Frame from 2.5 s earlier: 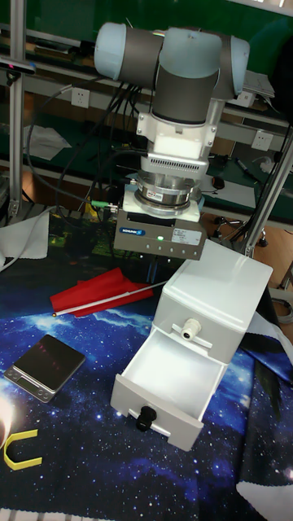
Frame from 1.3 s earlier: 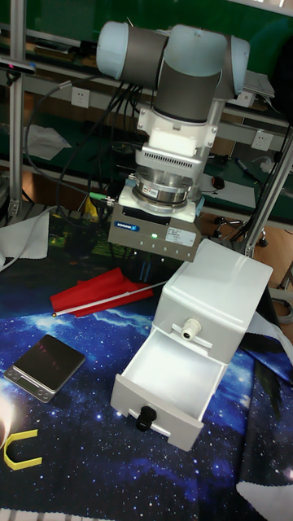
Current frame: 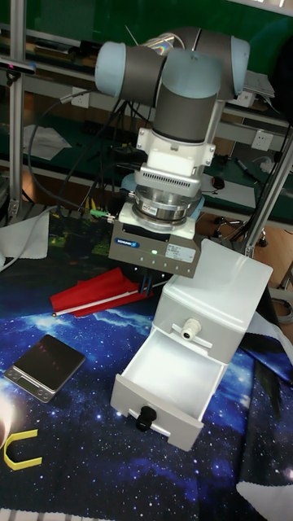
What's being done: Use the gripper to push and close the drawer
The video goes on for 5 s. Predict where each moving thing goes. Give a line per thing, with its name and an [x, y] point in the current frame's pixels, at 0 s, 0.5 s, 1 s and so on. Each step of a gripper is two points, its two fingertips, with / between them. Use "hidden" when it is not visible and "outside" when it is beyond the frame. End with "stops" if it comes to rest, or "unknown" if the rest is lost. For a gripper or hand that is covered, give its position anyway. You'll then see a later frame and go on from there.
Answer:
gripper: [141, 294]/[147, 296] [136, 297]/[143, 299] [132, 300]/[139, 302] [130, 301]/[137, 303] [129, 302]/[135, 304] [128, 304]/[135, 306] [130, 306]/[137, 308] [132, 309]/[139, 310] [133, 312]/[140, 313] [133, 322]/[140, 323] [132, 331]/[139, 332]

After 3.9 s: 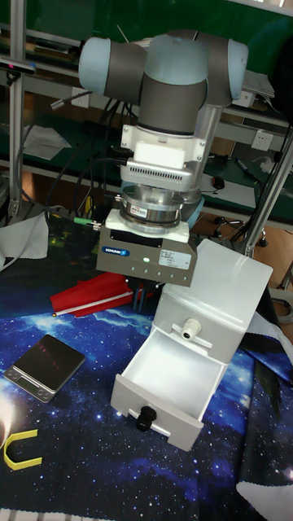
gripper: [134, 310]/[141, 311] [133, 320]/[140, 321] [132, 329]/[139, 331] [131, 338]/[139, 340] [127, 340]/[135, 343] [122, 343]/[130, 346] [129, 365]/[137, 368] [135, 388]/[143, 391] [136, 390]/[144, 394] [131, 391]/[147, 400] [122, 389]/[151, 407]

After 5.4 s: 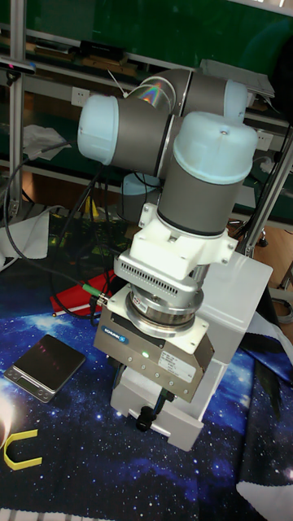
white drawer with black knob: [167, 388] [167, 388] [167, 388] [167, 388] [167, 388] [167, 388] [168, 387] [168, 385] [171, 381] [177, 371] [182, 364]
gripper: [114, 388]/[155, 413] [113, 396]/[159, 424] [112, 405]/[164, 434] [111, 413]/[168, 445] [113, 414]/[168, 446] [115, 415]/[168, 447] [122, 410]/[173, 441] [128, 404]/[177, 435] [135, 396]/[182, 427] [144, 385]/[189, 415] [152, 376]/[197, 406]

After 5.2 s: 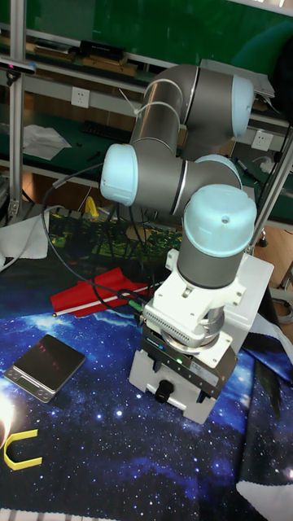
white drawer with black knob: [184, 362] [184, 362] [184, 362] [185, 358] [188, 354] [190, 350] [193, 348] [194, 348] [194, 348] [195, 346] [197, 343]
gripper: [155, 373]/[200, 403] [146, 381]/[193, 409] [135, 390]/[186, 416] [140, 385]/[190, 409] [149, 376]/[197, 399] [157, 369]/[203, 391] [160, 364]/[206, 386] [157, 367]/[204, 389] [151, 375]/[199, 396] [152, 371]/[200, 391] [155, 364]/[202, 384]

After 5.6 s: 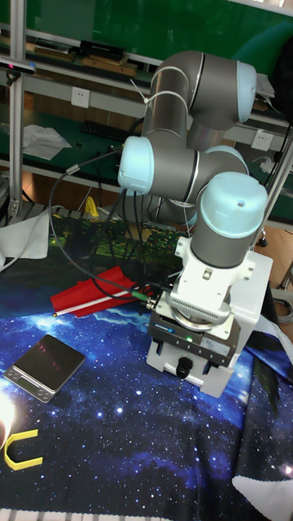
gripper: [158, 355]/[205, 374] [147, 373]/[198, 391] [127, 390]/[179, 398] [107, 407]/[159, 406] [100, 421]/[153, 414] [112, 432]/[167, 425] [121, 435]/[173, 424] [128, 437]/[177, 421] [127, 442]/[172, 420] [123, 441]/[163, 416] [120, 435]/[158, 409]

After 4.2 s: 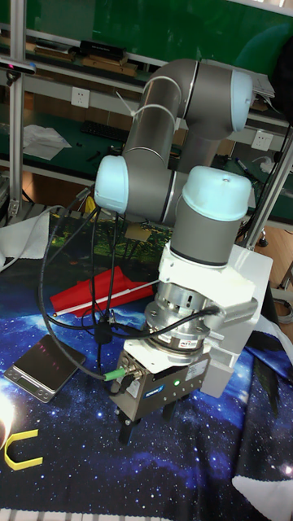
gripper: [125, 444]/[167, 420] [122, 439]/[161, 413] [119, 433]/[156, 406] [117, 443]/[154, 415] [115, 456]/[153, 426] [110, 455]/[150, 426] [106, 454]/[147, 425] [103, 454]/[144, 425] [110, 433]/[150, 406] [117, 411]/[155, 388] [124, 403]/[159, 379]

